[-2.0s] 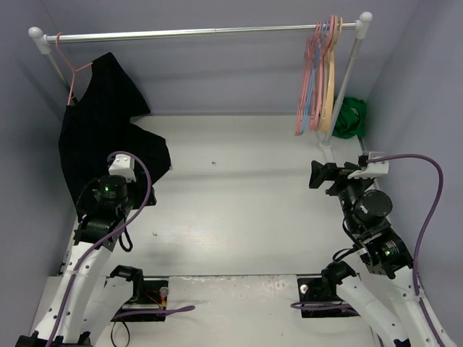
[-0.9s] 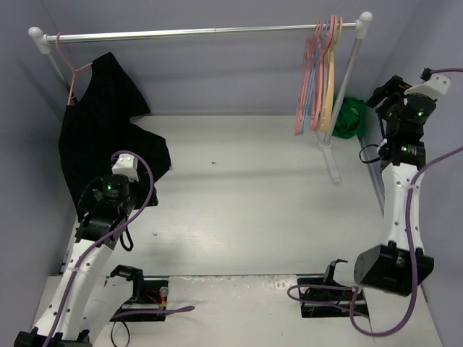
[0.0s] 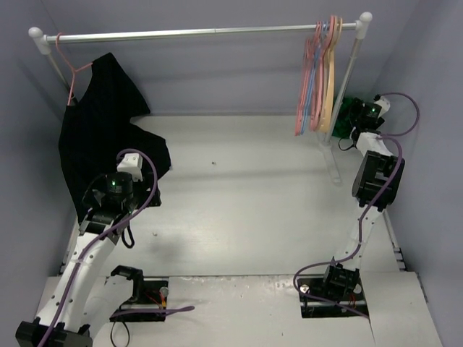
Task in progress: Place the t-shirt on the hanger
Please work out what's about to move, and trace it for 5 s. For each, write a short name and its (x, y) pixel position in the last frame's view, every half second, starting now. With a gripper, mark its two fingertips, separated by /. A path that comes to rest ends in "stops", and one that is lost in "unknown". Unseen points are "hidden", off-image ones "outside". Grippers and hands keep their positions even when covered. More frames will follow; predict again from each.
green t-shirt: (348, 118) (347, 119) (355, 101) (383, 116) (324, 146) (267, 163) (226, 169) (206, 184) (202, 197) (200, 187) (196, 165)
robot's left gripper: (135, 193)/(159, 191) (137, 193)/(160, 192) (139, 193)/(162, 192) (139, 193)/(162, 192) (137, 193)/(161, 191) (135, 193)/(158, 191) (134, 194)/(158, 192) (142, 195)/(165, 194) (160, 204)/(179, 201) (163, 216)/(177, 213) (170, 172)/(172, 172)
robot's right gripper: (341, 116)/(358, 129) (346, 121)/(348, 122) (365, 73)/(369, 74) (413, 61)/(419, 62) (352, 104)/(357, 100) (300, 107)/(301, 103) (228, 127)/(230, 125) (211, 172)/(225, 159) (221, 194)/(231, 185) (209, 210)/(216, 204) (212, 172)/(214, 170)

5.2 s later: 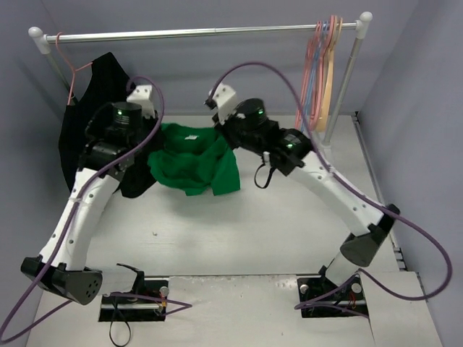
green t-shirt: (195, 158) (211, 152) (219, 185) stops
robot's left gripper: (163, 138)/(165, 138) (166, 144)/(169, 145) (181, 188)/(186, 188) (166, 155)/(183, 154) (153, 176)/(170, 176) stops
robot's right gripper: (220, 131)/(222, 129) (239, 139)/(241, 137) (249, 177)/(253, 173) (233, 147)/(243, 140) (277, 88)/(289, 87) (294, 98)/(304, 98) (295, 99)/(304, 100) (296, 98)/(306, 99) (296, 98)/(305, 99) (296, 100)/(303, 101) (298, 100)/(301, 101)

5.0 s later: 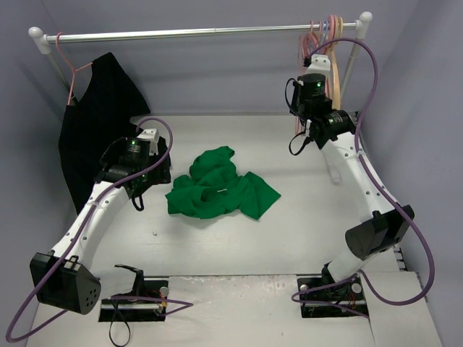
green t-shirt: (221, 187) (221, 187) (221, 187) (221, 187) (221, 187) (220, 186) (213, 181) (211, 181) (211, 181) (211, 174) (211, 165)
thin pink wire hanger: (302, 78) (309, 64) (286, 97) (264, 151) (269, 160) (267, 164) (253, 171) (243, 171) (234, 170) (227, 154) (227, 139)
robot's left gripper: (152, 177)/(169, 176) (152, 177)/(169, 176) (155, 177)/(171, 177) (184, 187)/(195, 188) (194, 194)/(205, 195) (193, 190)/(195, 190) (187, 144)/(189, 144) (190, 149)/(192, 149) (192, 149)/(194, 149) (197, 143)/(199, 144) (210, 121)/(212, 122)
robot's right gripper: (298, 100)/(301, 101) (305, 90)/(308, 90) (292, 117)/(295, 117) (279, 170)/(281, 169) (287, 180)/(290, 178) (286, 183)/(289, 181) (273, 189)/(275, 187) (264, 189)/(266, 186) (256, 188)/(258, 186) (245, 172)/(246, 170) (252, 147)/(253, 145)

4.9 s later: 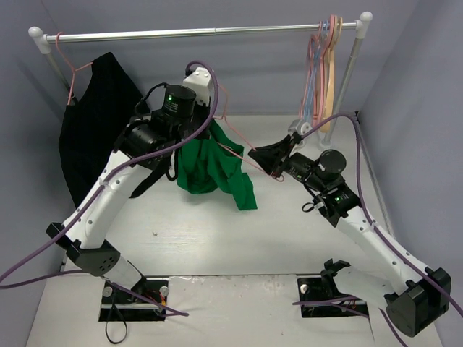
green t-shirt: (213, 163) (207, 170) (207, 173) (206, 175) (206, 176) stops
thin pink wire hanger: (229, 136) (223, 146) (219, 151) (217, 153) (215, 155) (213, 154) (212, 156) (211, 157) stops
robot's left gripper: (208, 122)/(211, 122) (209, 136)/(211, 137) (202, 139)/(211, 143) (155, 137)/(166, 139) (170, 142)/(180, 146) (176, 143)/(185, 149) (170, 136)/(182, 143) (165, 135)/(177, 144) (175, 144)/(183, 154) (178, 147)/(181, 151) (184, 147)/(187, 153)
robot's right gripper: (249, 152)/(251, 150) (246, 160)/(247, 157) (242, 165)/(243, 163) (240, 166)/(241, 164) stops

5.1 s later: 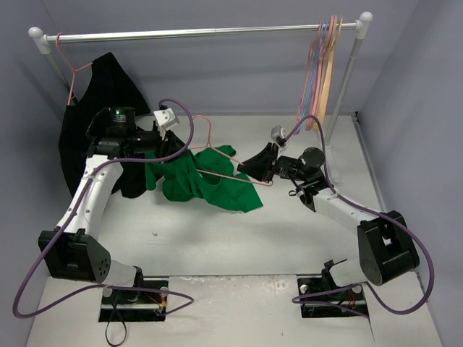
green t-shirt: (203, 179) (200, 179) (195, 184) (194, 185) (195, 186) (193, 187) (194, 187) (196, 187) (198, 178) (203, 172) (209, 176)
thin pink wire hanger: (211, 160) (205, 161) (200, 165) (196, 166) (193, 164) (191, 164) (191, 167) (194, 172) (197, 162) (204, 152) (212, 156)
bunch of pink, blue and wooden hangers: (318, 78) (316, 77) (315, 77) (314, 77) (313, 77) (313, 77) (317, 77) (326, 75) (327, 74) (326, 75) (322, 75)
robot's left gripper: (188, 148)/(191, 154) (200, 151)/(202, 157) (197, 158)/(198, 161) (192, 161)/(193, 163) (187, 162)/(189, 164) (184, 160)/(187, 162) (186, 164)/(188, 166) (188, 172)/(189, 174) (190, 165)/(192, 167) (202, 127)/(204, 130) (212, 154)/(214, 156)
robot's right gripper: (237, 168)/(238, 166) (232, 168)/(232, 166) (230, 164)/(233, 157) (232, 156)/(242, 150) (214, 177)/(225, 177) (215, 184)/(223, 185) (238, 169)/(240, 170) (249, 158)/(251, 158) (242, 147)/(244, 146) (239, 116)/(241, 115) (242, 137)/(244, 136)

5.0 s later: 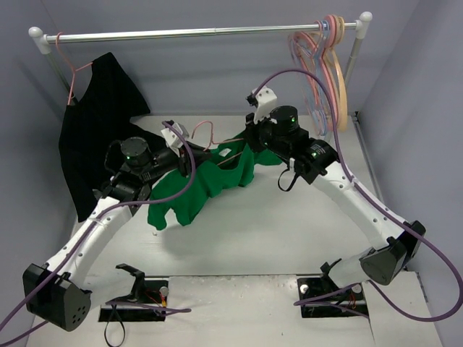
green t-shirt: (208, 176) (210, 180) (214, 180) (214, 180) (215, 184) (216, 184) (221, 174) (220, 121) (221, 109) (222, 132) (222, 137)
thin pink wire hanger: (212, 156) (211, 160) (211, 162) (210, 164) (210, 169) (209, 166) (210, 144) (218, 70) (218, 47) (213, 70) (216, 72)
robot's left gripper: (212, 152)/(213, 154) (212, 156)/(214, 159) (211, 158)/(213, 160) (210, 160)/(211, 163) (211, 167)/(212, 170) (209, 164)/(210, 167) (166, 134)/(181, 145) (118, 123)/(142, 124) (119, 130)/(142, 130) (125, 140)/(149, 140) (125, 146)/(149, 146)
robot's right gripper: (242, 134)/(244, 133) (236, 151)/(240, 148) (241, 149)/(252, 139) (256, 149)/(263, 134) (250, 158)/(253, 147) (249, 164)/(249, 160) (252, 154)/(252, 150) (261, 80)/(264, 76) (256, 83)/(259, 79) (248, 94)/(250, 91) (245, 90)/(249, 89)

